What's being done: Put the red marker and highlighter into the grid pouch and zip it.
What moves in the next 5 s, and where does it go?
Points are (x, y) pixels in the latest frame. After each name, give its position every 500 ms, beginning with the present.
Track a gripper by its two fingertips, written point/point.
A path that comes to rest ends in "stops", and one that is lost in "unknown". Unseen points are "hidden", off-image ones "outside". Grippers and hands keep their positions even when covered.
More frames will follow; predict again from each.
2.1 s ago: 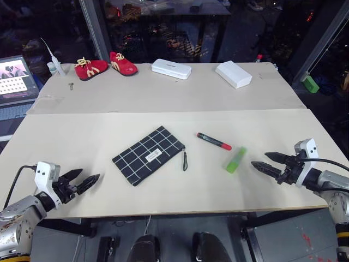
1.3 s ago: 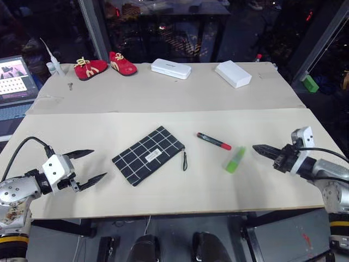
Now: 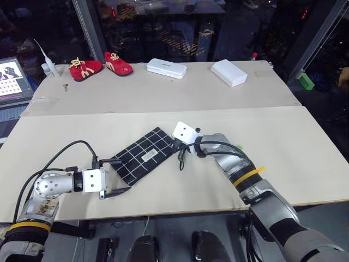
black grid pouch: (145, 157) (148, 157) (151, 153) (154, 149) (157, 147) (156, 147) (158, 147) (159, 148) (156, 146) (158, 150) (160, 151)
left gripper: (128, 162)/(131, 187) (141, 156)/(144, 181) (146, 155)/(151, 172) (151, 156)/(157, 164) (155, 156)/(162, 158) (155, 157)/(162, 159) (155, 157)/(162, 159) (155, 157)/(162, 159) (155, 157)/(162, 159) (158, 158)/(164, 160) (159, 160)/(165, 163)
right gripper: (171, 148)/(172, 146) (171, 148)/(172, 147) (177, 148)/(181, 143) (186, 147)/(192, 139) (188, 151)/(199, 140) (182, 145)/(192, 137) (173, 155)/(178, 150) (163, 165)/(165, 163) (160, 160)/(166, 151) (201, 157)/(213, 148) (234, 142)/(251, 141)

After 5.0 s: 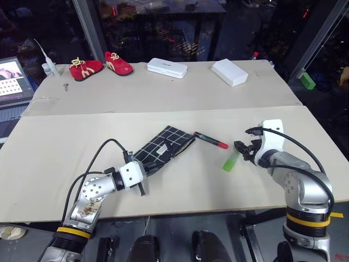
green highlighter: (233, 159) (234, 159) (235, 159) (237, 158) (241, 154) (232, 144) (207, 133) (202, 135) (198, 138) (190, 142) (170, 150)
left gripper: (159, 160)/(165, 163) (160, 161)/(166, 164) (161, 162)/(167, 165) (156, 159)/(162, 161) (154, 158)/(160, 161) stops
right gripper: (234, 142)/(251, 141) (228, 151)/(245, 150) (225, 161)/(240, 159) (231, 161)/(241, 160) (236, 158)/(246, 156) (228, 148)/(236, 144) (207, 138)/(210, 128) (203, 139)/(205, 129) (199, 142)/(201, 132) (190, 146)/(191, 137) (168, 155)/(167, 145)

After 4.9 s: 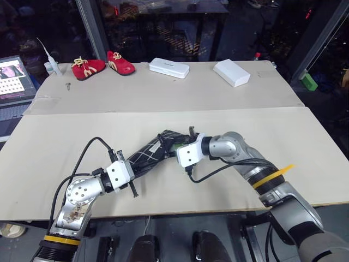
black grid pouch: (154, 152) (156, 153) (159, 152) (159, 152) (160, 152) (160, 152) (160, 152) (162, 152) (162, 153) (163, 155) (162, 157)
red and black marker: hidden (211, 141) (210, 141) (211, 141) (213, 140) (220, 122) (203, 134) (177, 147) (162, 153) hidden hidden
green highlighter: (172, 149) (163, 153) hidden hidden hidden hidden hidden hidden hidden hidden hidden
left gripper: (152, 158)/(158, 161) (152, 159)/(158, 162) (153, 159)/(159, 162) (153, 159)/(159, 162) (154, 159)/(160, 162) (154, 158)/(160, 161) (155, 158)/(161, 161) (157, 158)/(162, 161) (158, 160)/(163, 163) (160, 166)/(165, 168) (161, 169)/(166, 172)
right gripper: (168, 154)/(168, 145) (164, 157)/(161, 146) (200, 153)/(201, 134) (213, 150)/(219, 136) (213, 144)/(216, 139) (220, 128)/(224, 121) (205, 139)/(207, 131) (179, 151)/(178, 144) (164, 154)/(164, 146) (165, 146)/(169, 135) (164, 148)/(172, 137)

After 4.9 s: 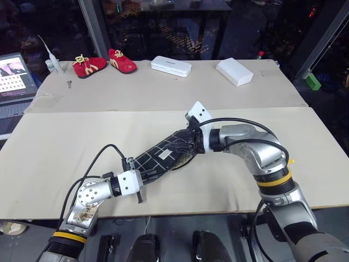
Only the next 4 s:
black grid pouch: (162, 157) (162, 157) (162, 157) (163, 153) (165, 150) (168, 149) (177, 152) (182, 156) (182, 158)
left gripper: (161, 169)/(166, 172) (161, 169)/(166, 172) (161, 169)/(166, 171) (161, 164)/(166, 166) (160, 159)/(166, 161) (164, 158)/(169, 160) (171, 160)/(175, 163) (174, 150)/(175, 167) (169, 141)/(171, 164)
right gripper: (164, 146)/(173, 134) (163, 155)/(169, 146) (162, 163)/(165, 157) (178, 146)/(180, 143) (200, 129)/(202, 126) (221, 124)/(223, 122) (229, 148)/(234, 143) (229, 165)/(237, 158) (232, 164)/(240, 158)

